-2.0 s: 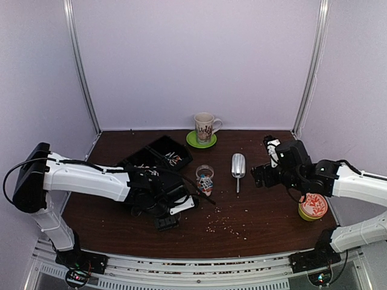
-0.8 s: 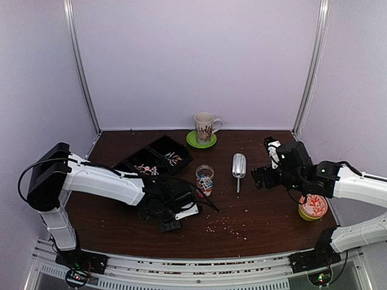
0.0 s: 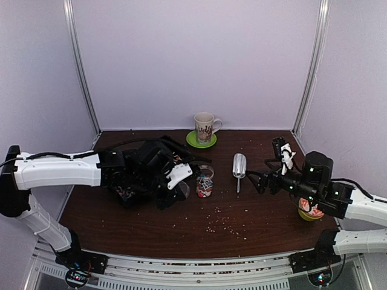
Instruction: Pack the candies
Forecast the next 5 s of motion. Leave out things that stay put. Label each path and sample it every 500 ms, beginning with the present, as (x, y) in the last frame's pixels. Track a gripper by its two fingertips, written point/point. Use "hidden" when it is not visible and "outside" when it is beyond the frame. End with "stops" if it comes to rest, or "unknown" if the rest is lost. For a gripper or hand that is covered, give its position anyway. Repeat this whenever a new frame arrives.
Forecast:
clear jar lid: (181, 190) (197, 179) (208, 169) (215, 170) (216, 169) (216, 168) (216, 168) (215, 167) (215, 167) (221, 166) (232, 162)
robot's left gripper: (184, 198)/(184, 199) (199, 185)/(199, 186) (209, 174)/(209, 175) (214, 174)/(214, 175) (215, 174)/(215, 174) (214, 173)/(214, 173) (214, 172)/(213, 172) (214, 171)/(214, 171) (213, 170)/(213, 172) (194, 158)/(195, 172) (179, 177)/(193, 190)
robot's right gripper: (246, 173)/(264, 162) (236, 187)/(246, 162) (216, 199)/(225, 166) (214, 191)/(225, 158) (213, 186)/(224, 153) (210, 183)/(222, 154) (210, 182)/(220, 158) (210, 179)/(219, 157) (210, 179)/(219, 157) (212, 178)/(222, 158) (227, 170)/(238, 154)

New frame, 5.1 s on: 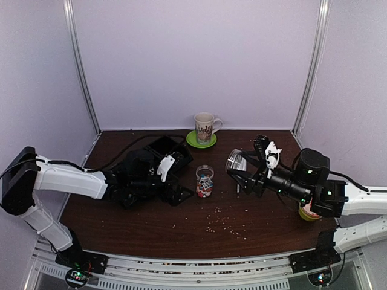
clear jar of candies: (204, 181) (204, 181) (204, 181) (209, 185) (218, 193) (227, 201) (227, 202) stops
clear jar lid: (233, 162) (245, 160) (250, 158) (251, 160) (248, 167) (246, 175) (243, 185) (236, 188) (232, 194) hidden hidden
robot's left gripper: (179, 180)/(193, 193) (187, 185)/(201, 200) (196, 182)/(207, 197) (202, 184)/(210, 197) (208, 189)/(213, 201) (223, 198)/(227, 215) (224, 199)/(227, 214) (226, 203)/(229, 218) stops
robot's right gripper: (229, 170)/(240, 154) (239, 167)/(252, 154) (244, 164)/(257, 152) (245, 165)/(259, 153) (241, 168)/(254, 155) (241, 185)/(252, 170) (240, 194)/(251, 179) (232, 195)/(242, 181) (231, 202)/(240, 187) (228, 202)/(237, 187) (226, 201)/(236, 186)

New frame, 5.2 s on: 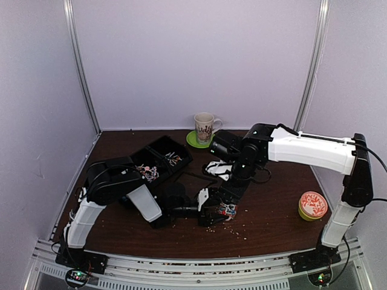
robot's right gripper: (226, 202)/(235, 185) (226, 201)/(234, 186) (225, 202)/(233, 188) (225, 202)/(234, 188) (223, 200)/(236, 183) (229, 198)/(243, 181) (224, 179)/(237, 171) (222, 183)/(230, 179) (224, 189)/(230, 186) (230, 189)/(233, 187) (235, 191)/(237, 190)

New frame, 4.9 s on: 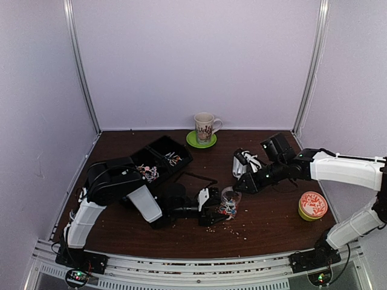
robot's right gripper: (233, 189)/(235, 188) (239, 195)/(241, 194) (236, 184)/(242, 181) (225, 184)/(231, 182) (225, 189)/(231, 186) (230, 192)/(235, 189) (238, 197)/(242, 195) (238, 184)/(244, 181) (231, 187)/(236, 184) (233, 190)/(236, 189) (241, 197)/(243, 195)

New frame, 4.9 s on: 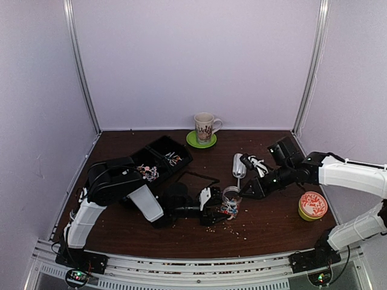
robot's right gripper: (239, 195)/(242, 194) (245, 194)/(253, 187) (239, 200)/(246, 180) (227, 200)/(231, 180) (223, 207)/(225, 187) (223, 201)/(226, 187) (222, 199)/(227, 185) (223, 191)/(233, 173) (224, 194)/(235, 176) (224, 185)/(234, 170) (227, 189)/(234, 173)

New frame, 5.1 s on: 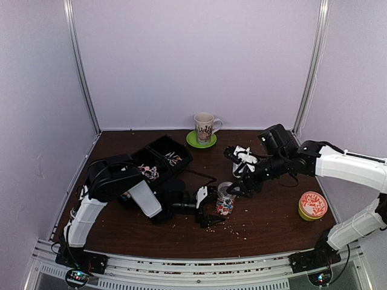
robot's left gripper: (222, 199)/(225, 220) (224, 200)/(226, 216) stops
robot's right gripper: (228, 191)/(235, 174) (228, 188)/(235, 176) (225, 190)/(232, 181) (227, 188)/(230, 184) (231, 186)/(232, 185) (236, 191)/(237, 190) (242, 194)/(245, 193) (224, 180)/(229, 178) (223, 184)/(226, 183) (228, 187)/(230, 186) (236, 194)/(238, 193)

